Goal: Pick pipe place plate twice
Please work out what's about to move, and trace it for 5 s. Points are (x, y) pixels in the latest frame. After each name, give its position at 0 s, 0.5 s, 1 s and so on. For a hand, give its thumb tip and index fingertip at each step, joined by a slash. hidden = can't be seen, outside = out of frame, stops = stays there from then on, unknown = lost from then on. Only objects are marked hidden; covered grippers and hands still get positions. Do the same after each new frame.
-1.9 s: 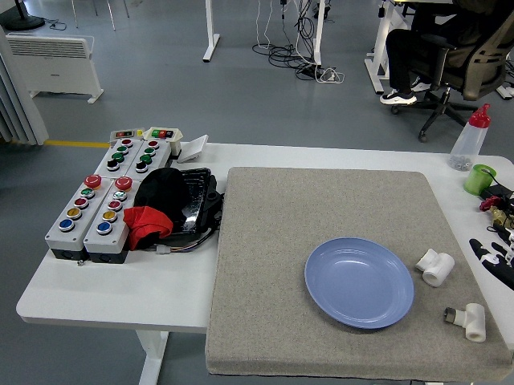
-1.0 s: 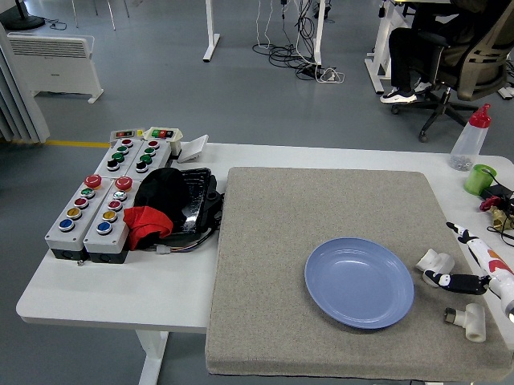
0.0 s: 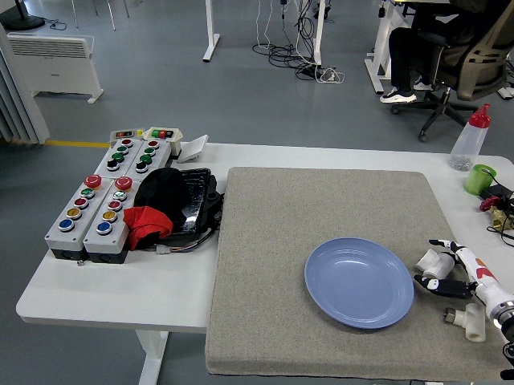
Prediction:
white plastic tee pipe fitting: (436, 267) (441, 262) (414, 246) (366, 255) (336, 273) stops
black and white robot hand: (415, 277)/(430, 241) (423, 272)/(434, 241) (399, 259)/(407, 227) (354, 271)/(356, 236) (326, 290)/(327, 245) (341, 278)/(351, 220) (396, 282)/(411, 224) (437, 310)/(452, 254) (451, 328)/(464, 277) (454, 334)/(467, 286) (465, 327)/(470, 287)

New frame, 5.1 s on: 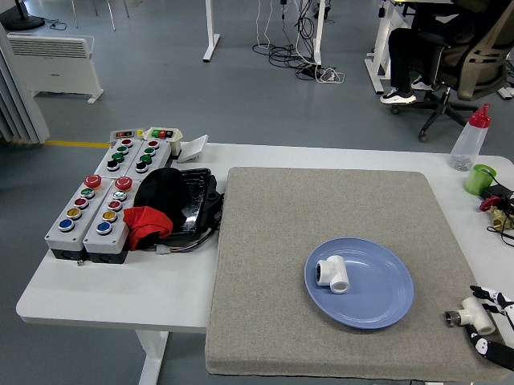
white tee pipe fitting with metal thread: (472, 316) (465, 303) (448, 274) (387, 268) (380, 280) (381, 284) stops
black and white robot hand: (467, 326)/(471, 287) (461, 312)/(461, 279) (444, 283)/(444, 253) (385, 277)/(379, 249) (375, 285)/(369, 245) (390, 261)/(400, 211) outside outside outside outside outside

